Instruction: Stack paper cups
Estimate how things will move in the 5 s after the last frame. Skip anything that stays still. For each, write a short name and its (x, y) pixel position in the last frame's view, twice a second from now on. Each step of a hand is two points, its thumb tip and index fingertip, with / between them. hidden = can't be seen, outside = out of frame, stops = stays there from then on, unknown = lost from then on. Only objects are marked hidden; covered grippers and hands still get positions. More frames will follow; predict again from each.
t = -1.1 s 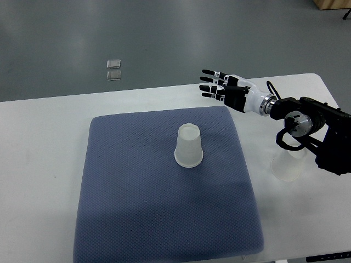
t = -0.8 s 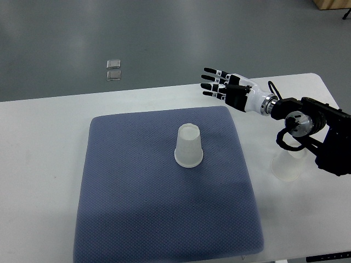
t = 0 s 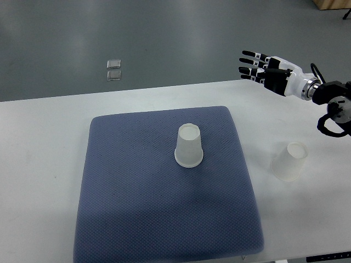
white paper cup: (289, 162) (289, 162) (289, 162) (289, 162) (289, 162) (289, 162) (287, 154) (274, 136) (226, 118) (196, 112) (191, 120)
black and white robot hand: (251, 73)/(242, 53) (293, 86)/(290, 58) (313, 124)/(293, 90) (308, 149)/(285, 116) (304, 165)/(279, 133) (301, 167)/(279, 140) (297, 160)/(278, 141) (283, 141)/(265, 124) (237, 120)/(215, 105) (207, 113)/(184, 100) (202, 121)/(178, 108)

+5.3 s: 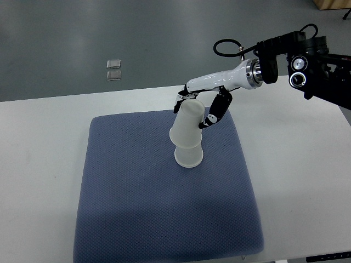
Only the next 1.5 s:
white paper cup: (188, 124) (188, 130) (188, 136) (189, 142)
black and white robot hand: (199, 126)/(174, 112) (207, 111)/(188, 96) (214, 97)/(201, 80) (222, 82)/(214, 64)

